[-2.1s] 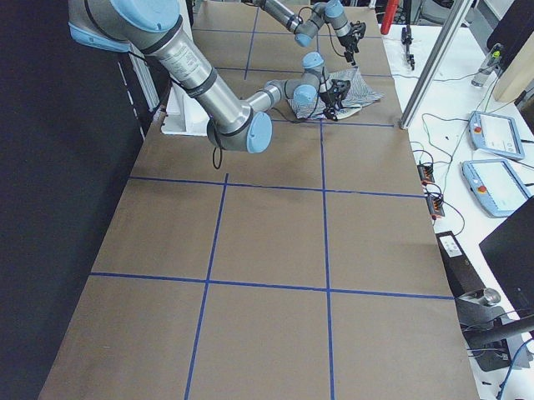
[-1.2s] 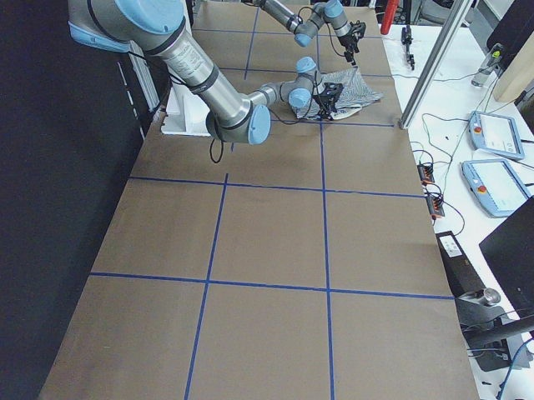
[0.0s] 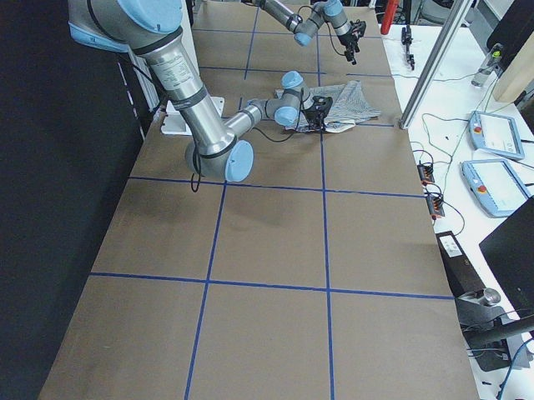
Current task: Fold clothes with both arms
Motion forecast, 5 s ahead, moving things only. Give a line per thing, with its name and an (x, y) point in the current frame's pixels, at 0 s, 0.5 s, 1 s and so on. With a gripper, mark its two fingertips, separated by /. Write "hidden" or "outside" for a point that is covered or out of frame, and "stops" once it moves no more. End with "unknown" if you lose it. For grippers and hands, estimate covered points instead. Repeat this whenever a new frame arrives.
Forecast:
striped shirt: (328, 107) (323, 113) (318, 119) (315, 122) stops
robot's right gripper: (325, 129)/(324, 129) (305, 141)/(305, 142) (300, 143)/(299, 145) (293, 122)/(288, 136) (272, 117)/(272, 129) (266, 124)/(269, 133) (267, 129)/(269, 131) stops

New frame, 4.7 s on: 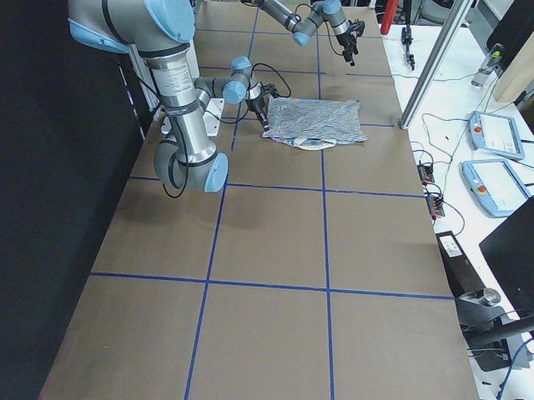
robot's right gripper: (267, 131)/(267, 131) (267, 135)/(267, 135) (263, 144)/(263, 144) (262, 137)/(264, 143) (274, 128)/(279, 138) (280, 133)/(284, 142) (281, 137)/(286, 145) (289, 146)/(295, 154) (295, 152)/(302, 160) (289, 132)/(294, 141) (281, 134)/(285, 142)

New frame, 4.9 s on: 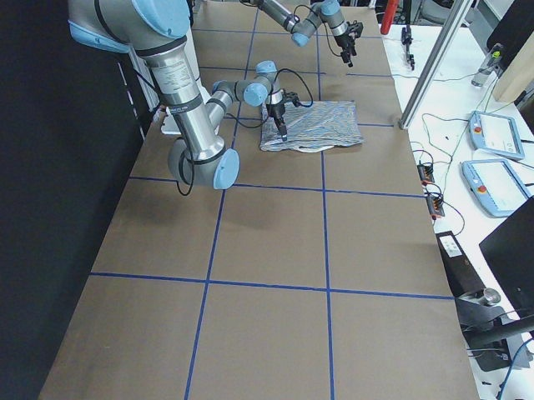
robot's left gripper: (354, 59)/(351, 69) (354, 59)/(350, 69) (354, 59)/(350, 69) (354, 59)/(350, 69) (354, 59)/(350, 69) (347, 64)/(344, 72) (314, 75)/(314, 79) (277, 86)/(280, 87) (264, 99)/(267, 100) (263, 102)/(266, 103) (263, 103)/(266, 105)
robot's right gripper: (281, 133)/(285, 141) (281, 140)/(282, 141) (282, 140)/(282, 140) (282, 145)/(282, 146) (279, 144)/(282, 149) (283, 121)/(286, 133) (283, 107)/(280, 125) (287, 110)/(281, 128) stops

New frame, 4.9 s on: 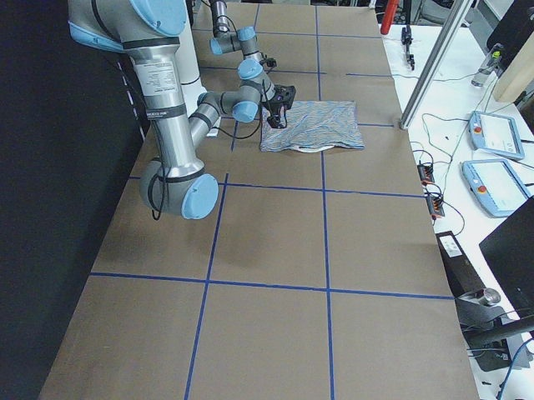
robot's right gripper: (288, 110)/(282, 128) (288, 110)/(282, 129) (284, 110)/(278, 127) (276, 116)/(268, 127) (270, 131)/(261, 139) (271, 134)/(263, 141) (273, 134)/(265, 141) (273, 136)/(265, 143) (272, 137)/(265, 144) (271, 138)/(265, 144) (269, 140)/(268, 141)

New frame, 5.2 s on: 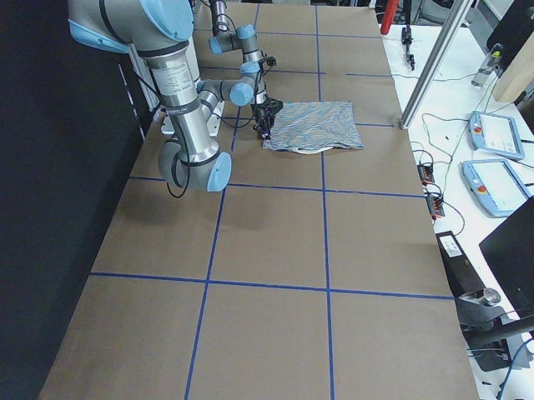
striped shirt: (310, 127) (299, 123) (288, 120) (289, 120) (293, 122) stops
robot's left gripper: (264, 103)/(264, 103) (258, 89)/(258, 89) (251, 68)/(251, 68) (264, 77)/(264, 77) (287, 82)/(287, 82) (300, 87)/(300, 88) (306, 93)/(306, 93) (307, 90)/(308, 92) (314, 74)/(314, 81) stops
robot's right gripper: (269, 139)/(269, 139) (267, 123)/(267, 124) (257, 105)/(256, 106) (270, 111)/(269, 112) (292, 118)/(292, 119) (303, 127)/(302, 127) (305, 128)/(304, 129) (308, 120)/(305, 127) (302, 110)/(299, 122) (296, 116)/(295, 127) (310, 128)/(310, 137)

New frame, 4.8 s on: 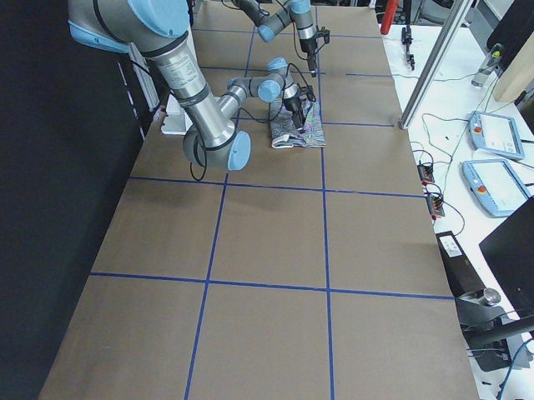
robot's right gripper: (303, 123)/(303, 133) (327, 138)/(329, 146) (341, 136)/(344, 145) (326, 119)/(326, 131) (317, 127)/(317, 133) (313, 129)/(313, 132) (311, 132)/(310, 136) (308, 133)/(308, 136) (305, 133)/(305, 136) (309, 135)/(309, 135) (313, 137)/(313, 137)

